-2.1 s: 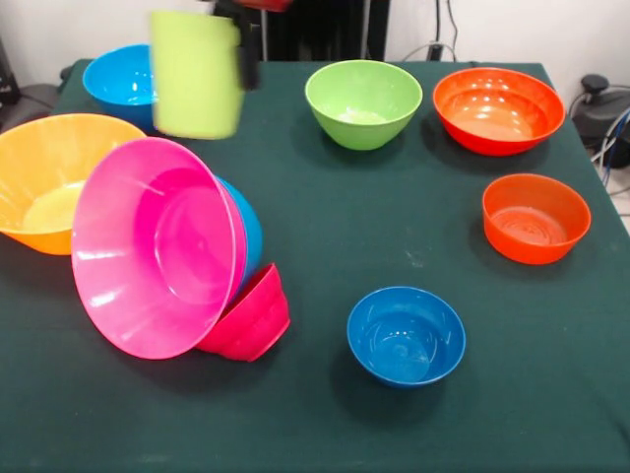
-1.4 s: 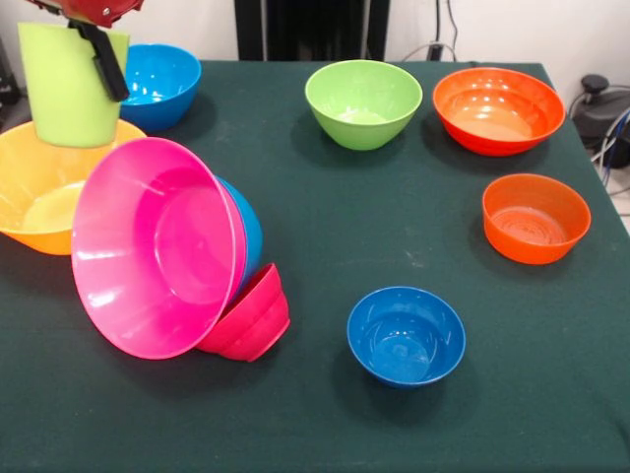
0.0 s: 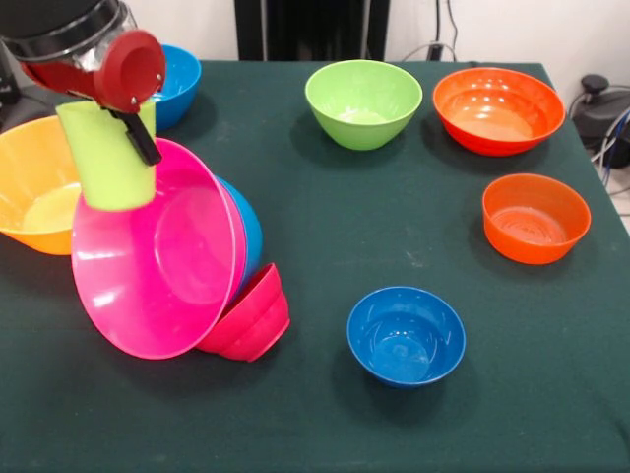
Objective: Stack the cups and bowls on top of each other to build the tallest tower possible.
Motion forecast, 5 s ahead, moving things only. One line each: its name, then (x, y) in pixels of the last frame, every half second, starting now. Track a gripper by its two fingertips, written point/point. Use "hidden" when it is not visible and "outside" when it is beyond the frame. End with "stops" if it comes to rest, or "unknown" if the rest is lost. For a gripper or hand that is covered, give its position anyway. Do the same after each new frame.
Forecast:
lime green cup: (111, 155) (129, 177) (150, 195) (170, 196) (198, 160) (209, 147) (197, 159) (196, 164) (198, 167) (225, 180) (245, 185)
large pink bowl: (159, 247) (160, 244) (163, 240) (167, 231) (205, 197) (232, 181) stops
medium blue bowl: (214, 239) (215, 238) (216, 237) (218, 235) (228, 228) (236, 223) stops
gripper: (146, 157)/(146, 157) (164, 182)/(164, 182) (181, 198)/(181, 198) (205, 203)/(205, 203) (230, 158)/(230, 158) (243, 140)/(243, 140) (234, 157)/(234, 157) (228, 163)/(228, 163) (234, 165)/(234, 165) (258, 188)/(258, 188) (292, 194)/(292, 194)

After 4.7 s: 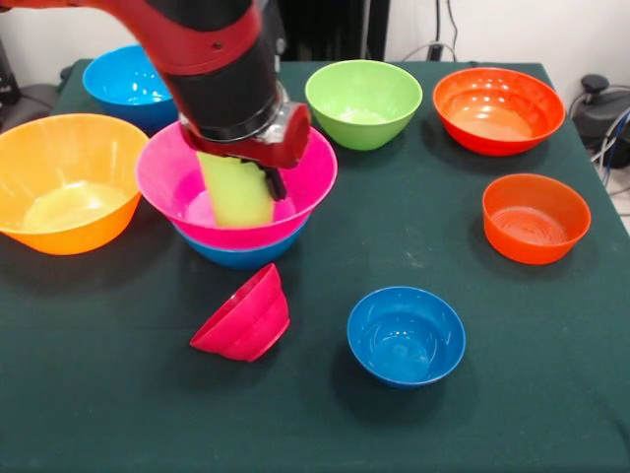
lime green cup: (236, 185) (251, 185) (220, 170) (216, 167) (224, 163) (233, 162) (239, 169) (245, 174) (241, 177) (232, 183) (227, 185)
gripper: (278, 197)/(278, 197) (291, 190)/(291, 190) (260, 177)/(260, 177) (249, 173)/(249, 173) (263, 171)/(263, 171) (271, 167)/(271, 167) (275, 173)/(275, 173) (281, 181)/(281, 181) (276, 181)/(276, 181) (267, 188)/(267, 188) (263, 191)/(263, 191)

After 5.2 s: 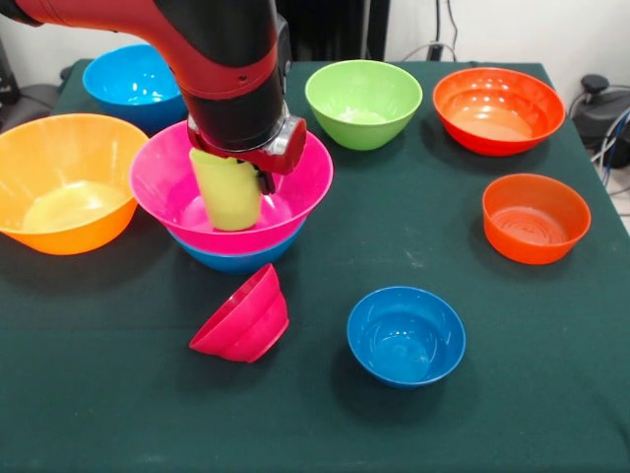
gripper: (263, 191)/(263, 191) (270, 194)/(260, 191) (282, 198)/(248, 187) (277, 195)/(243, 184) (255, 177)/(219, 164) (243, 153)/(205, 140) (246, 138)/(208, 125) (235, 77)/(194, 63) (248, 61)/(205, 49) (309, 79)/(265, 69) (362, 114)/(317, 106)

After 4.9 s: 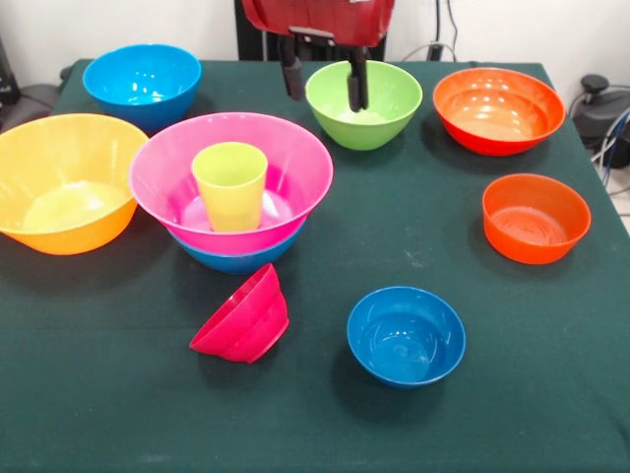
gripper: (356, 109)/(311, 101) (375, 122)/(330, 114) (381, 143)/(335, 135) (384, 151)/(340, 143) (376, 148)/(331, 141) (301, 132)/(258, 124) (228, 124)/(190, 120) (200, 140)/(168, 137) (221, 186)/(190, 181) (245, 214)/(214, 209) (217, 217)/(190, 214)

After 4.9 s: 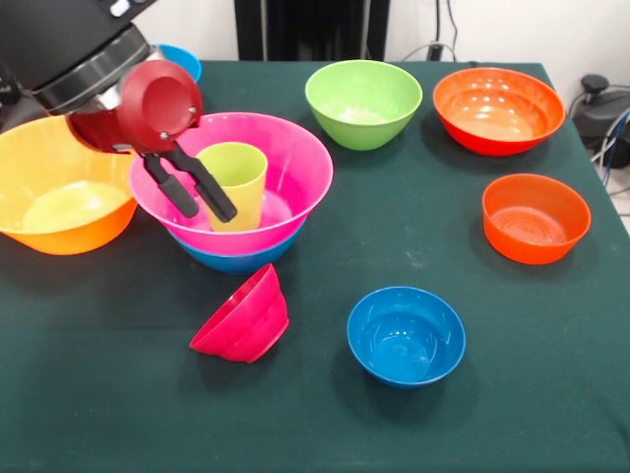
gripper: (224, 216)/(196, 213) (197, 235)/(173, 234) (198, 286)/(173, 284) (223, 301)/(197, 300) (228, 304)/(201, 302) (228, 313)/(200, 311) (238, 318)/(211, 316) (247, 321)/(220, 319) stops

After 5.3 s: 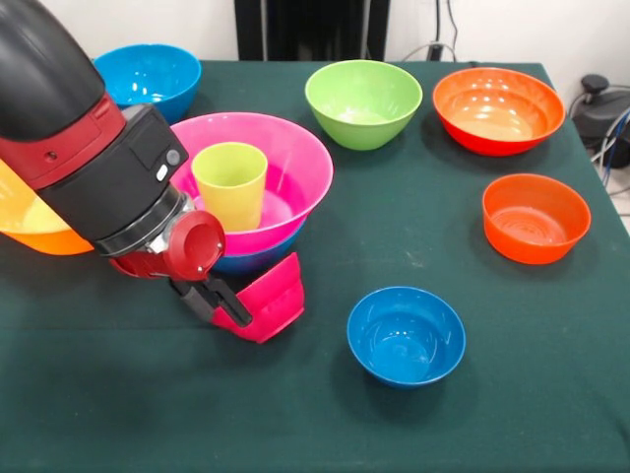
small pinkish-red bowl: (262, 303) (261, 302) (260, 303) (260, 303) (260, 303) (260, 303) (260, 303) (258, 304) (258, 305) (271, 309) (294, 317)
gripper: (241, 322)/(213, 318) (233, 321)/(206, 316) (233, 320)/(205, 315) (230, 291)/(200, 288) (238, 280)/(207, 278) (260, 287)/(229, 284) (266, 296)/(236, 293) (268, 309)/(238, 307) (279, 310)/(251, 308) (322, 299)/(292, 299) (340, 301)/(312, 302)

